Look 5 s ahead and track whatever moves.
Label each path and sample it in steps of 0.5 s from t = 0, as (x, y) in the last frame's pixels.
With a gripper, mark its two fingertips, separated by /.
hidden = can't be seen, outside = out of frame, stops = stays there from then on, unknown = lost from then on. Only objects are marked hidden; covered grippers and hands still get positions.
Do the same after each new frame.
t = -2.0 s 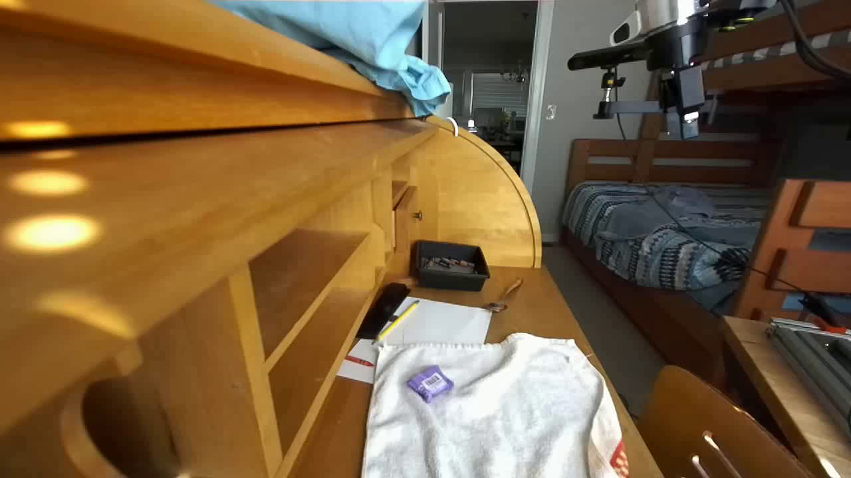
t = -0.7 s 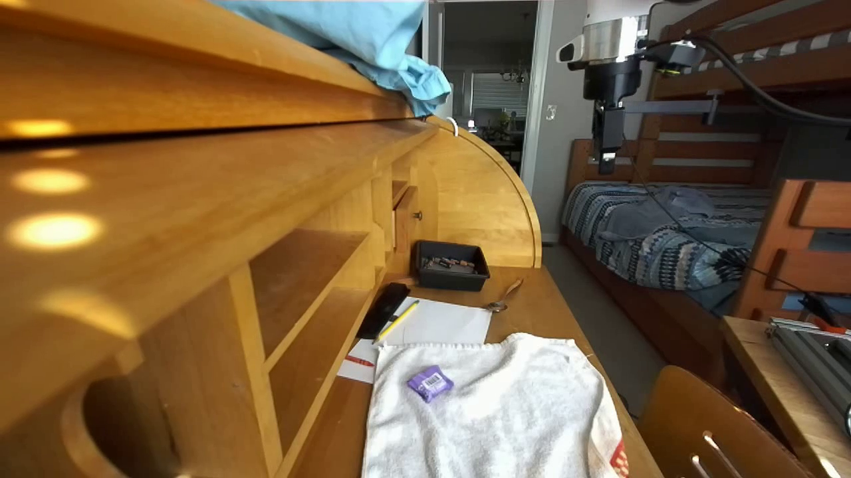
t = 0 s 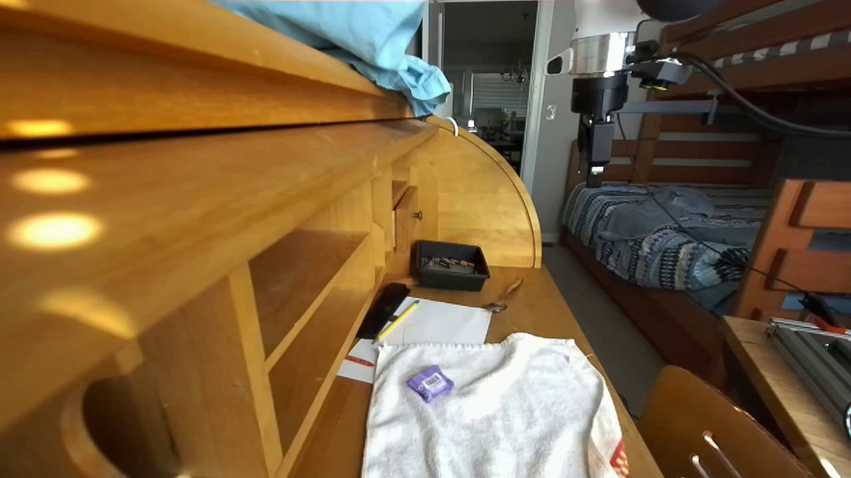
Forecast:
gripper: (585, 172)/(592, 187) (504, 184)/(509, 201) (461, 229)/(471, 245) (449, 237)/(464, 252) (450, 235)/(460, 252) (451, 237)/(455, 256) (450, 240)/(451, 260) (451, 242)/(453, 262) (451, 242)/(453, 262) (452, 244)/(451, 265) (454, 275)/(453, 312)

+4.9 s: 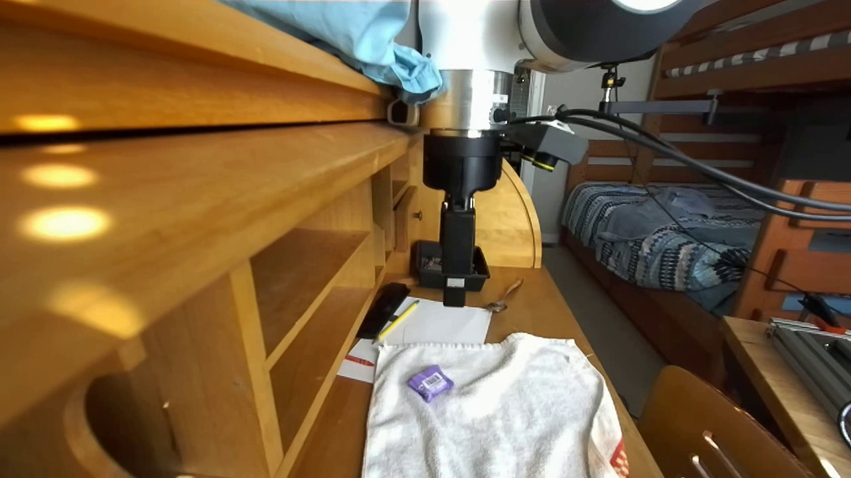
gripper: (453, 269)/(452, 304) (470, 292)/(468, 338) (506, 316)/(518, 374) (483, 300)/(498, 352) (482, 303)/(497, 355) (460, 315)/(475, 365) (431, 338)/(447, 388) (422, 368)/(432, 396) (421, 385)/(423, 391) (427, 376)/(428, 380) (435, 366)/(436, 369)

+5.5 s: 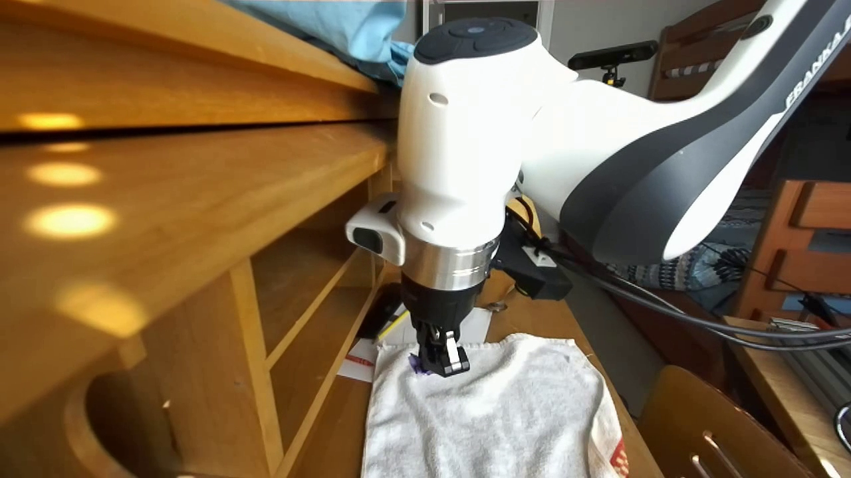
small purple packet: (431, 362) (458, 388) (531, 388) (558, 364) (585, 340) (593, 324) (589, 312) (584, 301) (575, 301) (568, 300) (547, 316)
gripper: (425, 361)/(427, 364) (451, 387)/(452, 391) (518, 386)/(519, 391) (554, 353)/(554, 357) (574, 338)/(574, 341) (584, 313)/(583, 316) (581, 311)/(580, 314) (574, 299)/(573, 302) (564, 299)/(563, 302) (560, 295)/(559, 297) (554, 287)/(545, 298)

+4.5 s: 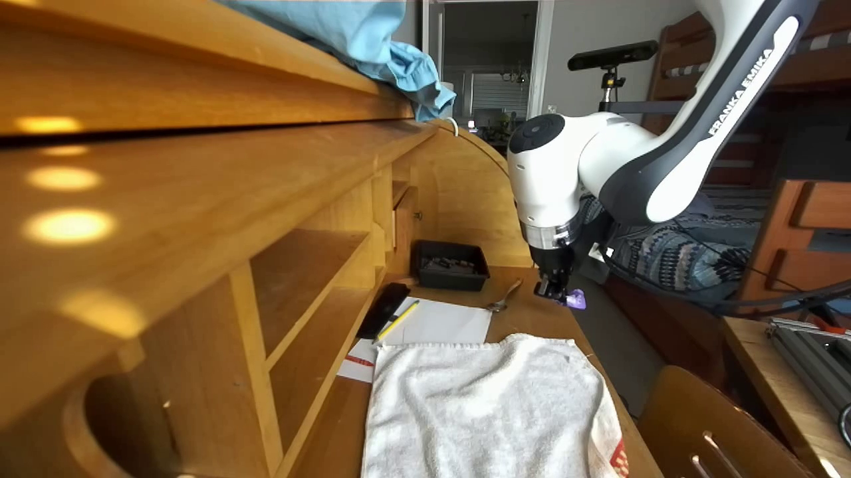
small purple packet: (569, 299) (548, 315) (547, 316) (547, 316) (547, 316) hidden hidden hidden hidden hidden hidden
white towel with red pattern: (491, 417) (491, 417) (491, 417) (491, 417) (491, 417) (494, 415) (498, 413) (500, 412) (501, 409) (501, 403) (499, 400)
gripper: (560, 296)/(559, 298) (554, 287)/(547, 297) (572, 308)/(546, 332) (587, 309)/(554, 336) (586, 312)/(553, 339) (583, 323)/(552, 349) (571, 334)/(556, 346) (564, 340)/(561, 342) (566, 334)/(564, 336) (556, 307)/(554, 309) (540, 298)/(538, 300)

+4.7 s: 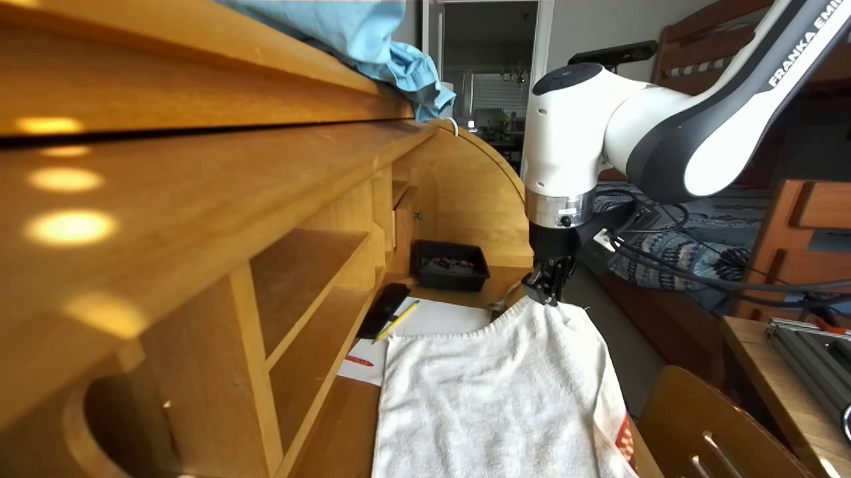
white towel with red pattern: (501, 401) (498, 400) (494, 398) (490, 398) (486, 402) (484, 406) (482, 409) (481, 412) stops
gripper: (551, 302)/(549, 304) (534, 296)/(531, 299) (510, 286)/(508, 288) (490, 284)/(488, 287) (474, 297)/(472, 300) (466, 310)/(465, 313) (460, 323)/(459, 326) (448, 327)/(447, 330) (445, 327)/(445, 330) (457, 331)/(457, 334) (456, 343)/(457, 347)

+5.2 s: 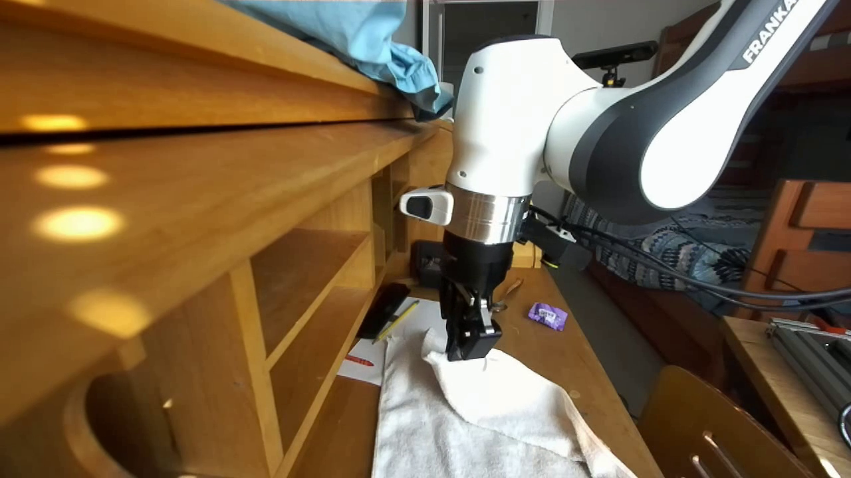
white towel with red pattern: (480, 420) (479, 424) (477, 430) (474, 436) (471, 440) (468, 448) (466, 457) (465, 465) (465, 472) stops
gripper: (453, 356)/(455, 360) (448, 402)/(451, 406) (432, 428)/(436, 433) outside outside outside outside outside outside outside outside

